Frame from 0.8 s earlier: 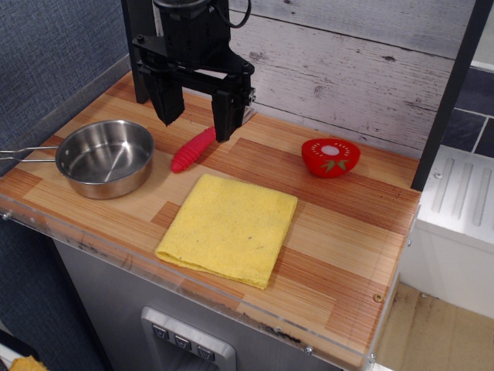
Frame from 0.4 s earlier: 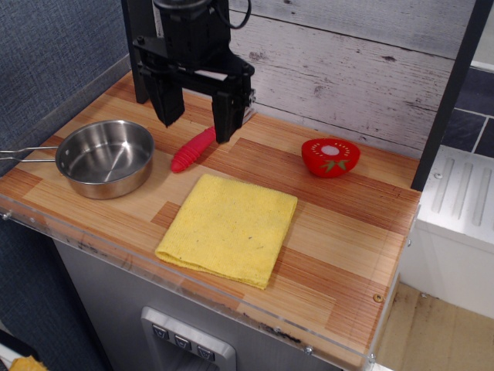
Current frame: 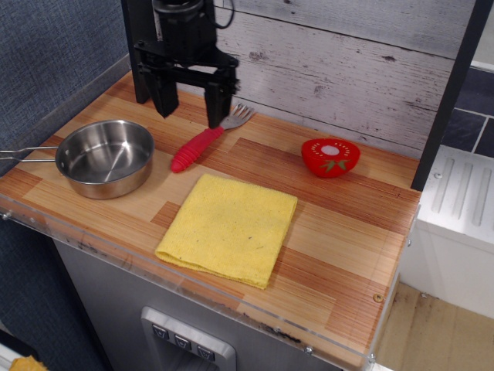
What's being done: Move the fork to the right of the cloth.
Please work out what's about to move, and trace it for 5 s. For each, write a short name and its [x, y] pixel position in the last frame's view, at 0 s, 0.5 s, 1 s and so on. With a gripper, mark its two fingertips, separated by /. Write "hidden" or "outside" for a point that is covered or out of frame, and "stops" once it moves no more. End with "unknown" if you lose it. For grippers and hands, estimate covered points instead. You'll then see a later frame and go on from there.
fork with red handle: [212, 138] [212, 138] [212, 138] [212, 138] [211, 125] [214, 104] [232, 185] [285, 227] [317, 250] [334, 249] [335, 247]
black robot gripper: [167, 115]/[215, 126] [180, 116]/[225, 127] [186, 124]/[227, 136] [186, 139]/[220, 151] [198, 127]/[218, 135] [201, 107]/[223, 114] [221, 191]/[244, 200] [271, 233]/[297, 245] [300, 256]/[327, 269] [315, 253]/[343, 266] [300, 241]/[351, 264]

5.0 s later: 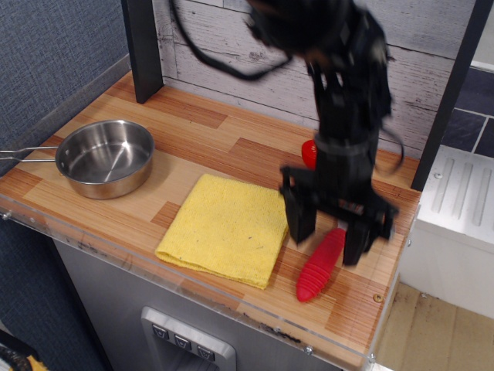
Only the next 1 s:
black robot gripper: [300, 241]/[351, 264] [248, 185]/[297, 207] [197, 130]/[244, 149]

